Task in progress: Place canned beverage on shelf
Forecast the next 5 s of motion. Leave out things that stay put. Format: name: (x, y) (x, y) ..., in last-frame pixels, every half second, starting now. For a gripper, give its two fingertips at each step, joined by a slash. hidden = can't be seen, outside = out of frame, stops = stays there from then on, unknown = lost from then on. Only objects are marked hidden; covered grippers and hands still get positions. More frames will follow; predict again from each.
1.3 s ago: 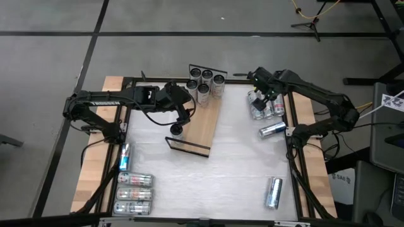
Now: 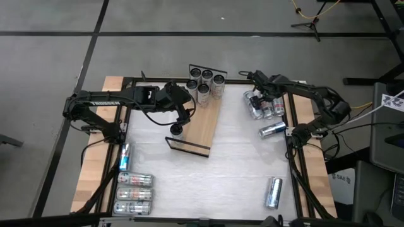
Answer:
silver can with light blue label: (253, 105) (248, 106) (243, 108) (238, 109) (233, 111) stops
white can with black top: (265, 104) (264, 104) (262, 104) (261, 103) (247, 99) (232, 96) (221, 96) (220, 100) (216, 103) (215, 106) (215, 107)
robot's right gripper: (259, 103)/(271, 98) (258, 106)/(270, 101) (259, 105)/(267, 101) (256, 104)/(263, 100) (246, 98)/(253, 94) (224, 97)/(229, 91) (217, 102)/(221, 94) (214, 103)/(220, 96) (211, 106)/(217, 99) stops

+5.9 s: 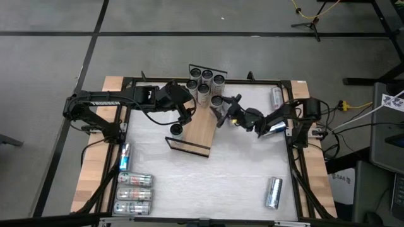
white can with black top: (216, 107) (216, 107) (216, 107) (216, 107) (216, 107) (216, 107) (215, 104) (214, 102) (214, 101) stops
robot's left gripper: (190, 94)/(196, 107) (190, 94)/(196, 107) (190, 94)/(196, 107) (194, 101)/(197, 115) stops
robot's right gripper: (211, 105)/(218, 96) (214, 99)/(223, 89) (218, 107)/(226, 95) (223, 124)/(226, 117) (219, 121)/(221, 118) (218, 116)/(218, 115) (217, 111)/(218, 110) (216, 110)/(216, 109) (214, 107)/(214, 106) (210, 106)/(211, 106) (211, 105)/(211, 104)

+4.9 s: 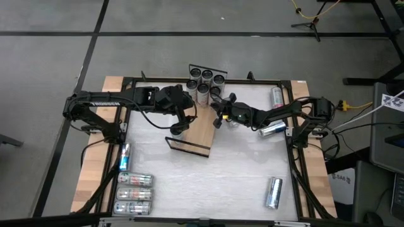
shiny blue and silver can: (126, 157) (126, 157) (126, 157) (126, 157) (126, 157) (126, 157) (127, 157) (128, 157) (132, 153) (138, 145) (143, 130)
robot's left gripper: (194, 103)/(197, 116) (182, 106)/(186, 119) (153, 125)/(161, 134) (138, 143)/(148, 150) (127, 151)/(138, 157) (121, 156)/(133, 161) (119, 156)/(131, 161) (124, 159)/(136, 163) (127, 160)/(136, 162) (139, 151)/(147, 152) (150, 135)/(156, 134)

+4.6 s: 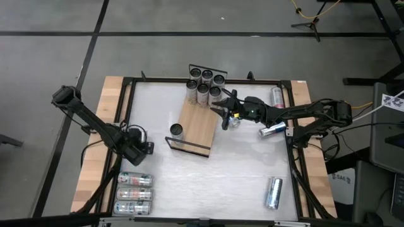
shiny blue and silver can: (140, 144) (143, 127) (147, 110) (159, 101) (176, 99) (184, 101) (186, 104) (186, 106) (186, 107) stops
robot's left gripper: (142, 148)/(149, 148) (151, 131)/(157, 131) (151, 110)/(157, 111) (162, 99)/(169, 102) (178, 96)/(184, 101) (185, 100)/(191, 105) (186, 103)/(192, 108) (187, 104)/(192, 110) (186, 105)/(191, 112) stops

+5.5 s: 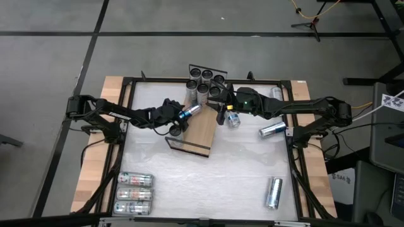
robot's left gripper: (185, 106)/(192, 115) (185, 106)/(192, 115) (188, 100)/(195, 108) (187, 95)/(193, 104) (185, 100)/(191, 107) (187, 106)/(194, 113) (187, 108)/(194, 115) (187, 107)/(193, 115) (185, 110)/(191, 119) stops

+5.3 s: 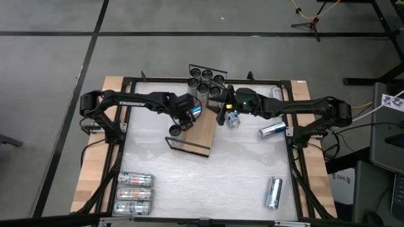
shiny blue and silver can: (190, 114) (194, 110) (200, 108) (205, 107) (207, 107) (208, 107) (208, 107) (208, 106) (208, 106) (210, 104) (211, 103)
robot's left gripper: (186, 113)/(189, 120) (187, 110)/(191, 117) (197, 104)/(201, 111) (203, 104)/(208, 112) (206, 104)/(210, 113) (205, 102)/(210, 111) stops
robot's right gripper: (206, 106)/(209, 99) (207, 108)/(209, 99) (215, 104)/(218, 93) (217, 103)/(220, 92) (217, 108)/(218, 97) (216, 106)/(219, 97) (215, 105)/(218, 98) (216, 107)/(220, 100) (215, 106)/(219, 99) (214, 109)/(219, 98) (209, 108)/(214, 97)

